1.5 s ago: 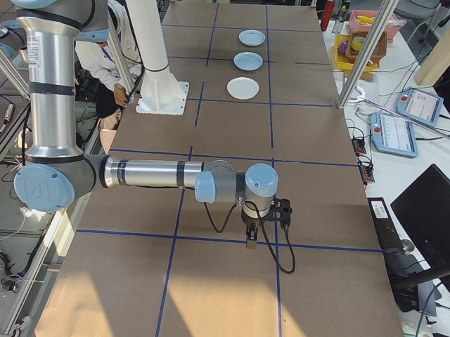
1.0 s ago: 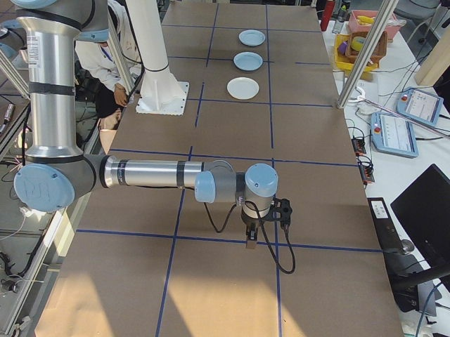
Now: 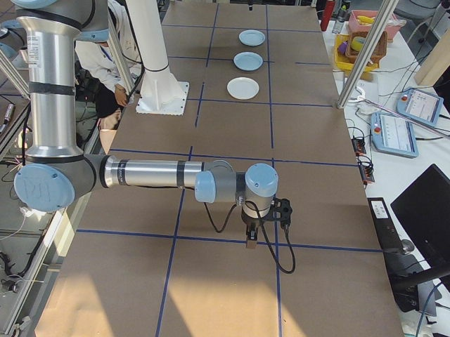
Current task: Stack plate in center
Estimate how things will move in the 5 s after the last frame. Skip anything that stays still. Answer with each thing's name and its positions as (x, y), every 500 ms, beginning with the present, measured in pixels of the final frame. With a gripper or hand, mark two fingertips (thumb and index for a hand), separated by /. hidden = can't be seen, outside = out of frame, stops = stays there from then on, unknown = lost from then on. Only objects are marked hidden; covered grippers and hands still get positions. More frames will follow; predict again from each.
light blue plate: (252, 38) (252, 38) (252, 38) (252, 38) (251, 37) (249, 35) (249, 40) (250, 48) (250, 55) (249, 59) (248, 60)
left gripper: (250, 11)/(250, 9) (252, 20)/(252, 18) (254, 30)/(254, 28) (253, 33)/(253, 31) (251, 32)/(251, 30) (249, 30)/(249, 28) (248, 35)/(248, 34) (247, 42)/(247, 41) (247, 48)/(247, 47) (246, 47)/(244, 46) (245, 56)/(243, 54)

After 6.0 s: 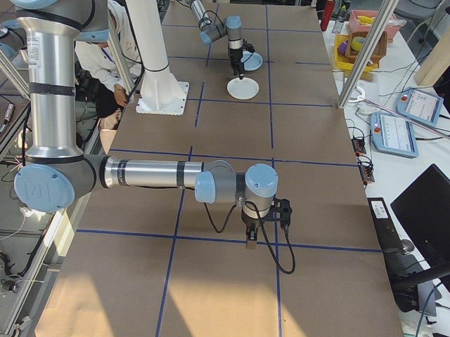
white plate: (243, 88) (243, 88) (243, 89) (244, 86) (247, 75) (249, 64) (251, 57) (249, 59) stops
left gripper: (242, 79)/(240, 77) (240, 80)/(239, 78) (239, 80)/(238, 79) (239, 78)/(239, 76) (243, 67)/(243, 65) (247, 56)/(247, 55) (250, 49)/(250, 47) (248, 49)/(248, 47) (249, 44)/(249, 42) (252, 31)/(252, 29) outside
person's hand: (128, 98)/(126, 105) (128, 98)/(126, 105) (128, 98)/(126, 105) (128, 98)/(125, 105) (127, 97)/(124, 104) (126, 97)/(123, 104) (125, 97)/(120, 104) (122, 97)/(114, 106) (120, 97)/(112, 106) (122, 96)/(115, 103) (124, 96)/(118, 102)

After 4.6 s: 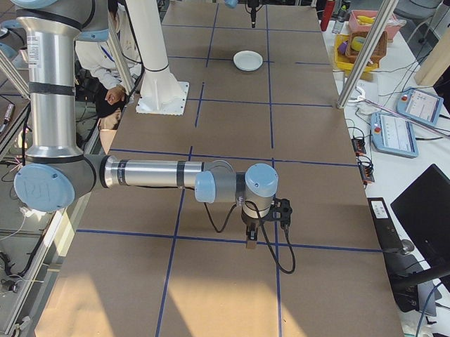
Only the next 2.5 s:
person's hand: (122, 95)/(116, 102) (124, 96)/(119, 103) (125, 97)/(122, 103) (126, 97)/(125, 104) stops

